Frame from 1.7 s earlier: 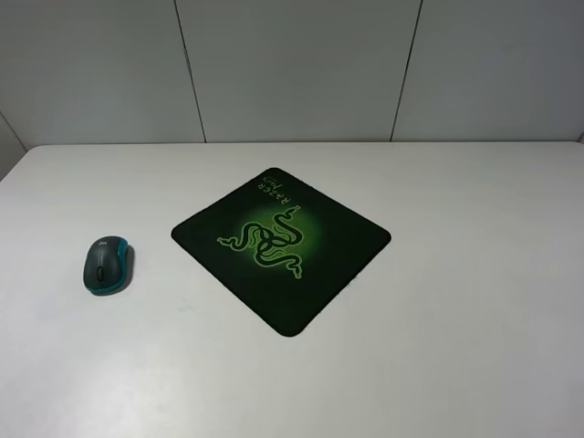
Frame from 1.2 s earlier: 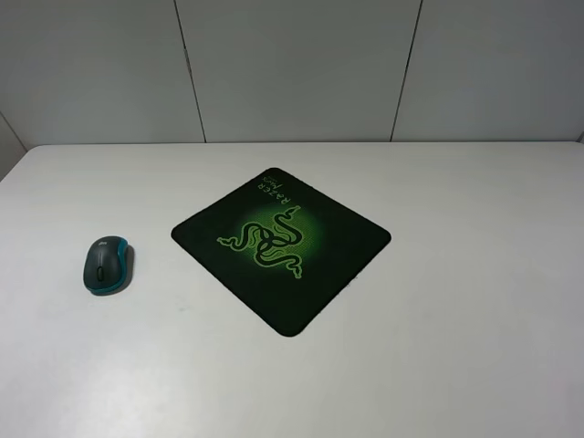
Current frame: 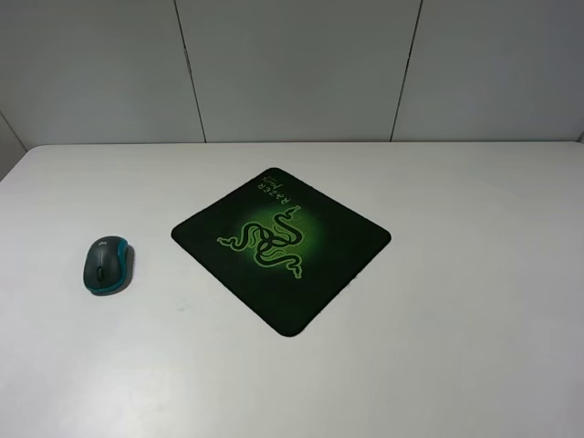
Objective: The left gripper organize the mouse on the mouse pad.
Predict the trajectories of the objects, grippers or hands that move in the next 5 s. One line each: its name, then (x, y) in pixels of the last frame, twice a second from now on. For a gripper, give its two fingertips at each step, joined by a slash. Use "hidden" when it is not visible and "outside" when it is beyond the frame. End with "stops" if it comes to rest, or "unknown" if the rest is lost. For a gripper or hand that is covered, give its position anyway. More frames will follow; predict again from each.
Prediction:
gray and teal computer mouse: (106, 266) (106, 266) (106, 266) (106, 266) (106, 266) (106, 266) (102, 266) (98, 266) (87, 241) (89, 205) (153, 189)
left gripper: outside outside (1, 225)/(71, 221) (26, 241)/(109, 235) (62, 261)/(135, 254) (73, 274)/(143, 265) (75, 274)/(135, 267) (76, 273)/(126, 269) (66, 247)/(116, 244) (66, 210)/(120, 210) (133, 192)/(182, 197)

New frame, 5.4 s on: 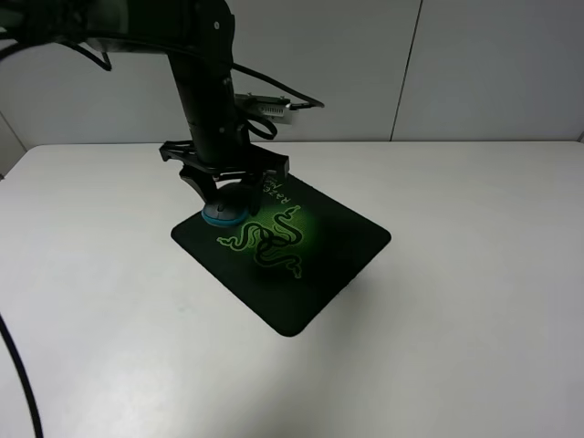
gray and teal computer mouse: (229, 203) (264, 220) (269, 227) (275, 234) stops
left gripper: (209, 204)/(254, 214) (244, 217)/(287, 232) (246, 220)/(292, 236) (249, 222)/(297, 241) (241, 214)/(299, 237) (224, 189)/(290, 214) (166, 189)/(239, 208) (62, 233)/(142, 242) (0, 260)/(83, 262) outside outside

